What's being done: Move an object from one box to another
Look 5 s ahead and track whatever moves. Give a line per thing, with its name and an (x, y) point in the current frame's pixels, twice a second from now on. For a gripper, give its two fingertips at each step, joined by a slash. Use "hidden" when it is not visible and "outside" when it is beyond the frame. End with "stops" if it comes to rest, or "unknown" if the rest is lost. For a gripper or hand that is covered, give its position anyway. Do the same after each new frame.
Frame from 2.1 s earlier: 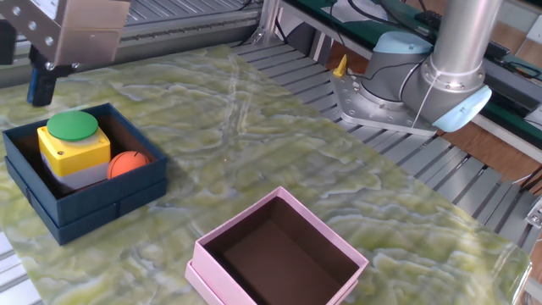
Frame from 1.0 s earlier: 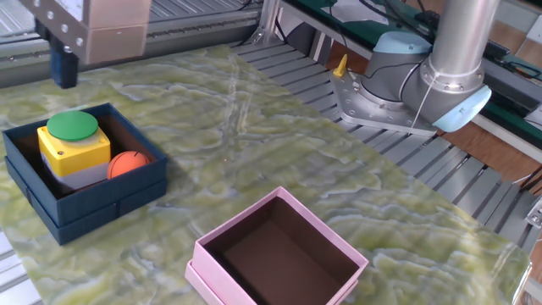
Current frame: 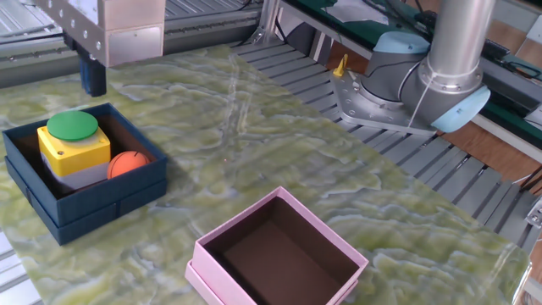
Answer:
robot gripper: (88, 90)/(97, 95) (57, 86)/(69, 97) (39, 95)/(64, 116) (41, 101)/(77, 130) (43, 107)/(80, 137) (48, 108)/(86, 138) (53, 109)/(91, 137) (61, 106)/(102, 134) (55, 110)/(97, 136) (50, 113)/(96, 139) (40, 115)/(98, 145)

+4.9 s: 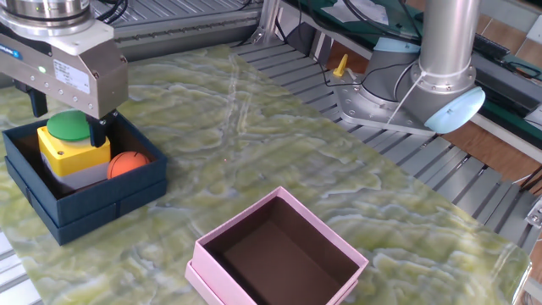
yellow switch box with green button: (75, 151) (75, 151) (75, 151) (75, 151) (75, 151) (75, 151) (76, 151) (75, 150) (74, 147) (72, 141) (72, 131)
robot gripper: (40, 115)/(98, 145) (41, 116)/(98, 146) (44, 117)/(99, 147) (47, 118)/(100, 147) (51, 119)/(100, 148) (58, 123)/(96, 146) (59, 123)/(95, 145) (59, 121)/(93, 143) (57, 118)/(91, 140) (56, 110)/(91, 133) (54, 98)/(91, 122)

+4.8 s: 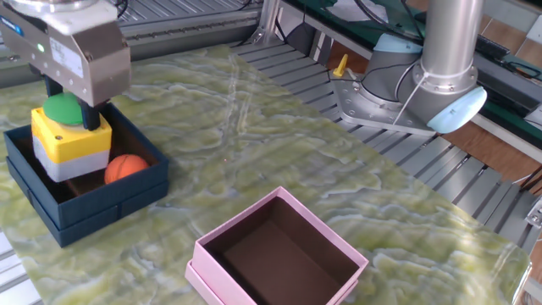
yellow switch box with green button: (71, 136) (73, 124) (86, 122) (112, 135) (154, 156) (172, 161) (168, 155) (192, 169) (229, 192) (272, 223) (288, 237)
robot gripper: (55, 104)/(91, 128) (53, 89)/(91, 114) (64, 84)/(106, 111) (91, 95)/(135, 124) (135, 116)/(180, 146) (152, 121)/(199, 152) (145, 118)/(198, 145) (168, 131)/(223, 159) (204, 152)/(261, 183) (248, 181)/(307, 214) (264, 201)/(324, 229)

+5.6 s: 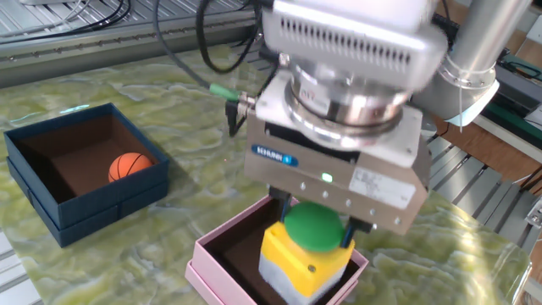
yellow switch box with green button: (307, 253) (299, 266) (291, 280) (289, 282) (289, 286) (290, 289) (292, 293) stops
robot gripper: (283, 224)/(345, 247) (275, 240)/(336, 264) (267, 256)/(328, 280) (264, 259)/(325, 283) (263, 262)/(325, 286) (264, 267)/(326, 290) (264, 271)/(330, 295) (262, 271)/(330, 295) (253, 265)/(320, 286) (213, 232)/(268, 250) (147, 186)/(197, 202)

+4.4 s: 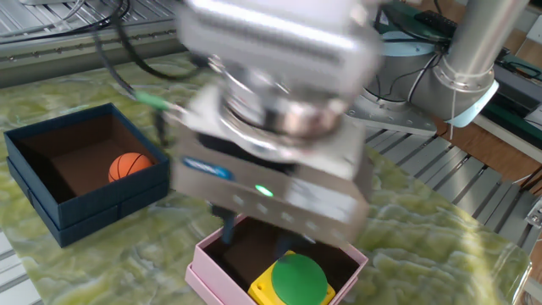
robot gripper: (226, 241)/(282, 259) (160, 195)/(211, 211) (98, 156)/(145, 170) (67, 147)/(112, 159) (58, 144)/(102, 155) (75, 146)/(102, 153) (87, 151)/(115, 157) (96, 158)/(135, 164) (93, 159)/(148, 166) (95, 164)/(152, 169) (94, 169)/(152, 174)

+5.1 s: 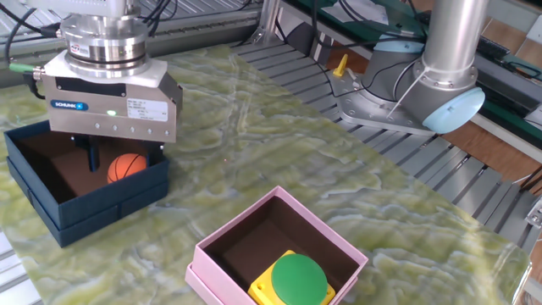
small orange basketball: (129, 174) (127, 174) (127, 173) (125, 172) (123, 171) (121, 170) (120, 169) (120, 168) stops

